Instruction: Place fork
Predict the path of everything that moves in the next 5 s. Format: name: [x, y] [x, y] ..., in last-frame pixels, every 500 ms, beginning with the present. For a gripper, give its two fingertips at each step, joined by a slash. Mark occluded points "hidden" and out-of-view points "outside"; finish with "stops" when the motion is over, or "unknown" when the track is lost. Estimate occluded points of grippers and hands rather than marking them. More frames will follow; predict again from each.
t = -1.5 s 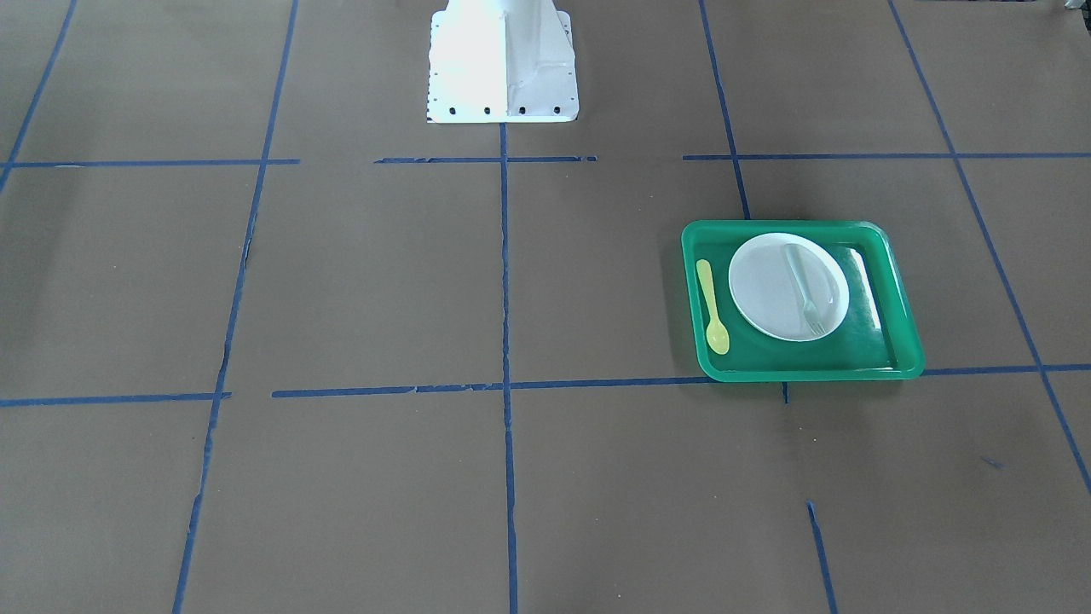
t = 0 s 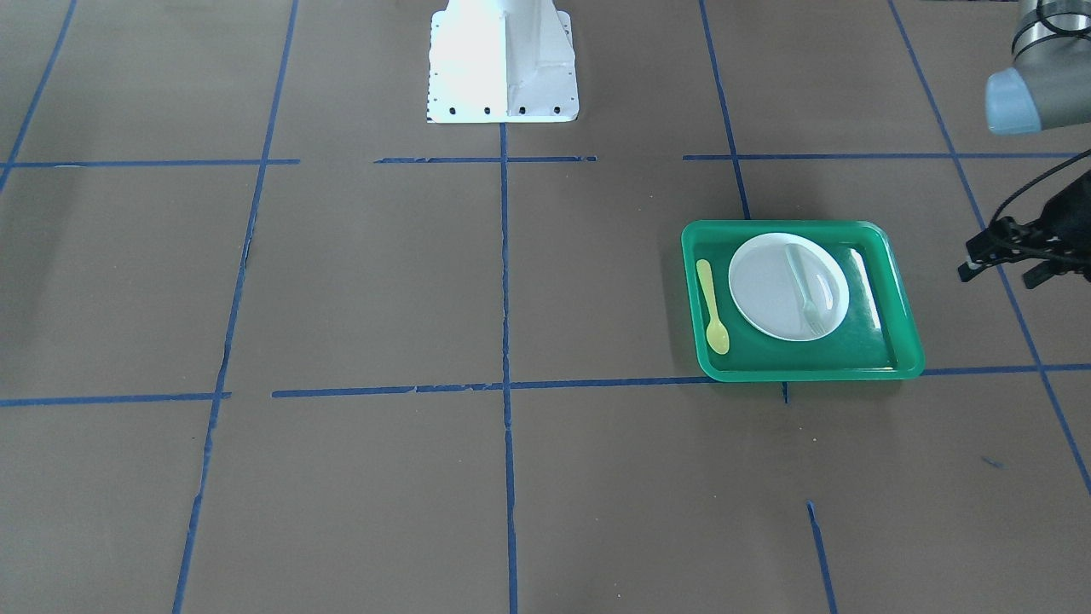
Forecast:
pale green plastic fork: [803, 287] [803, 287] [803, 287] [803, 287] [803, 287] [803, 287] [803, 287] [804, 287] [817, 288] [843, 291] [869, 294]
robot's left gripper: [1023, 283]/[963, 276] [870, 293]/[817, 291] [838, 297]/[791, 297] [829, 294]/[787, 295] [824, 295]/[787, 295] [819, 295]/[788, 295] [814, 295]/[792, 295] [806, 294]/[798, 294] [814, 287]/[805, 286] [860, 293]/[851, 292] [882, 307]/[874, 307]

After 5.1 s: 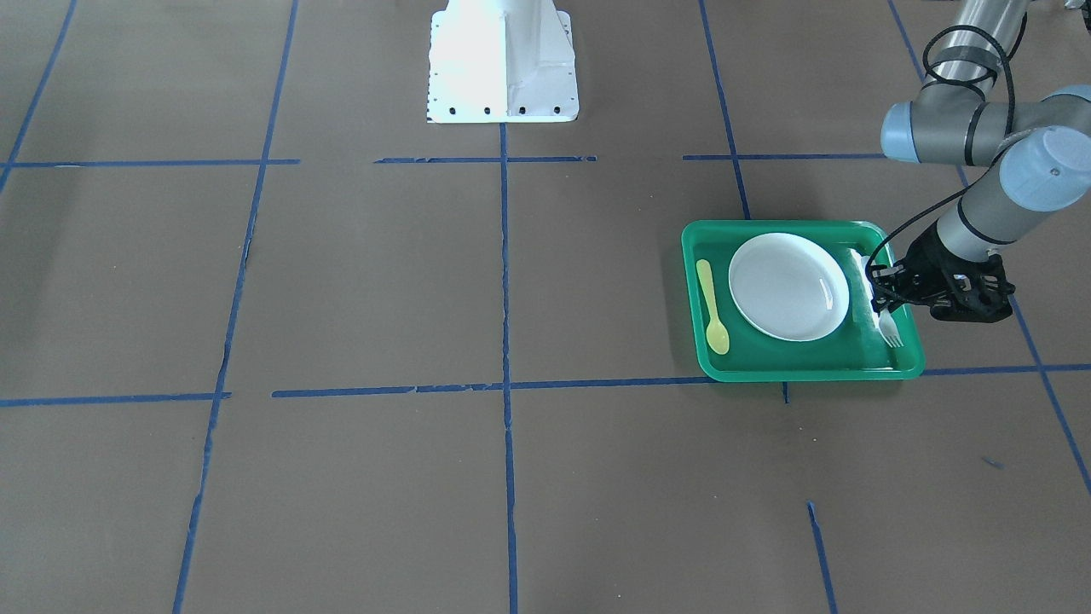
robot's left gripper: [882, 311]/[873, 310] [879, 319]/[871, 319] [891, 316]/[863, 315] [926, 313]/[885, 310] [1042, 283]/[996, 275] outside outside outside outside outside outside

